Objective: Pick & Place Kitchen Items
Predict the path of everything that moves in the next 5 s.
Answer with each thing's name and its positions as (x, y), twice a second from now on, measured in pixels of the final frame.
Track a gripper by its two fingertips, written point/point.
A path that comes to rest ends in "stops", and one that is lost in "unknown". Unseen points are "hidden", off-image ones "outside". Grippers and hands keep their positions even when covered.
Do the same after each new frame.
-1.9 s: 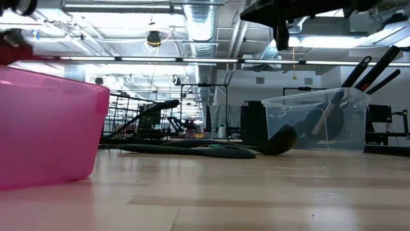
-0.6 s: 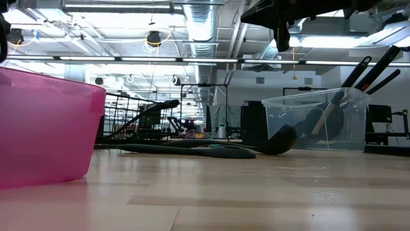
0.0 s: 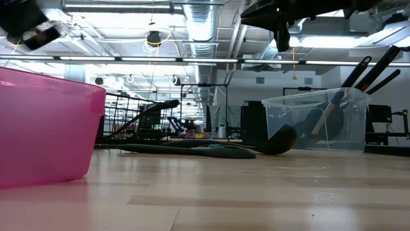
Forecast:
dark grey spatula: (182, 151) (182, 151) (182, 151) (182, 151) (182, 151) (179, 151) (177, 151) (180, 130) (170, 86) (127, 19) hidden
robot's left gripper: (22, 28)/outside (144, 43)/(136, 30) (180, 92)/(174, 85) (195, 122)/(191, 123) (198, 141)/(193, 143) (194, 161)/(189, 166) (188, 166)/(188, 166) (188, 151)/(188, 151) (201, 85)/(201, 84) outside outside
robot's right gripper: (241, 17)/(241, 21) (241, 16)/(241, 21) (241, 17)/(241, 21) (241, 18)/(242, 23) (241, 18)/(242, 23) (242, 24)/(243, 28) (242, 24)/(243, 28) (242, 24)/(243, 28) (244, 12)/(245, 17) outside outside

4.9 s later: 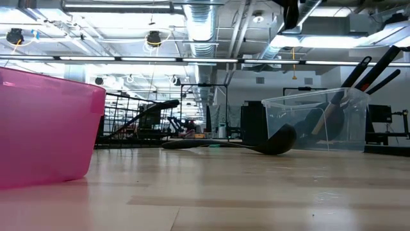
dark grey spatula: hidden hidden hidden (131, 10) (151, 15) (143, 5) hidden hidden hidden hidden hidden
robot's left gripper: outside outside outside outside (170, 7)/(170, 8) outside outside outside outside outside outside
robot's right gripper: outside outside outside outside outside/(249, 1) (249, 1)/(249, 5) stops

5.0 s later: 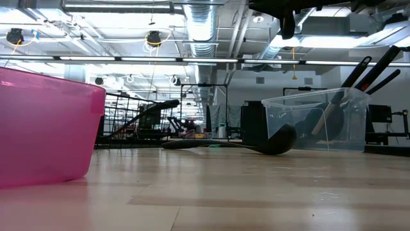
dark grey spatula: hidden hidden (151, 26) (151, 52) (139, 69) (127, 87) (123, 92) (120, 87) (117, 99) (117, 110) (115, 123)
robot's left gripper: outside outside (173, 14)/(173, 14) (163, 51)/(164, 51) (140, 71)/(141, 71) (132, 84)/(132, 84) (125, 93)/(125, 93) (125, 84)/(125, 84) (123, 95)/(124, 95) (123, 107)/(124, 107) (124, 111)/(125, 111)
robot's right gripper: (249, 1)/(249, 5) (249, 1)/(249, 5) (249, 3)/(249, 7) (250, 10)/(250, 15) stops

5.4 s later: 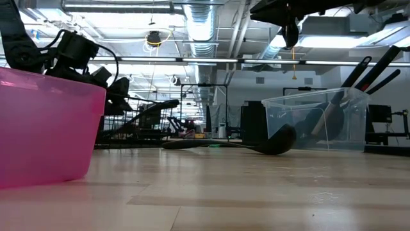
black ladle: (238, 143) (238, 143) (238, 143) (238, 143) (246, 139) (260, 133) (242, 108) (237, 18) (206, 1) (182, 1) hidden
robot's left gripper: (124, 113)/(130, 110) (141, 90)/(149, 81) (151, 54)/(150, 40) (151, 42)/(146, 26) (151, 42)/(146, 26) (150, 42)/(146, 27) (150, 42)/(146, 27) (150, 37)/(145, 20) outside outside outside
robot's right gripper: (250, 12)/(250, 16) (253, 25)/(253, 30) (254, 48)/(257, 60) (273, 95)/(267, 95) (298, 142)/(281, 138) (290, 145)/(289, 144) (278, 125)/(278, 125) (249, 34)/(249, 34) outside outside outside

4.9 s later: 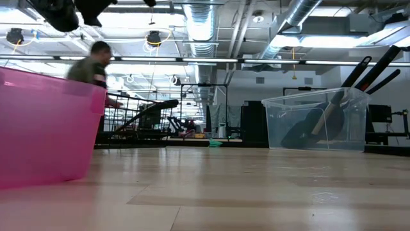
black ladle: hidden hidden hidden hidden hidden hidden (181, 41) (160, 54) (138, 67) (131, 84) (127, 98)
robot's left gripper: outside outside outside outside outside outside (189, 15)/(189, 15) outside (150, 49)/(151, 49) (147, 68)/(147, 68) (139, 82)/(140, 82)
robot's right gripper: outside outside outside outside outside outside outside outside outside (248, 7)/(250, 16) (247, 9)/(249, 19)

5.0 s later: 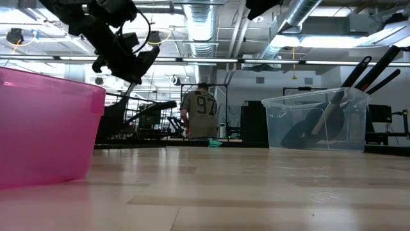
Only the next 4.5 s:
black ladle: (127, 98) (126, 101) (127, 109) (128, 116) (128, 120) stops
robot's left gripper: (139, 82)/(140, 82) (138, 86)/(140, 86) (137, 85)/(147, 85) (135, 63)/(149, 58) outside outside outside (109, 15)/(109, 15) (112, 42)/(112, 42) (113, 42)/(113, 42)
robot's right gripper: (247, 9)/(249, 19) (245, 7)/(248, 17) (244, 7)/(247, 17) (238, 1)/(241, 12) outside outside outside outside (322, 3)/(322, 3) (326, 3)/(326, 3)

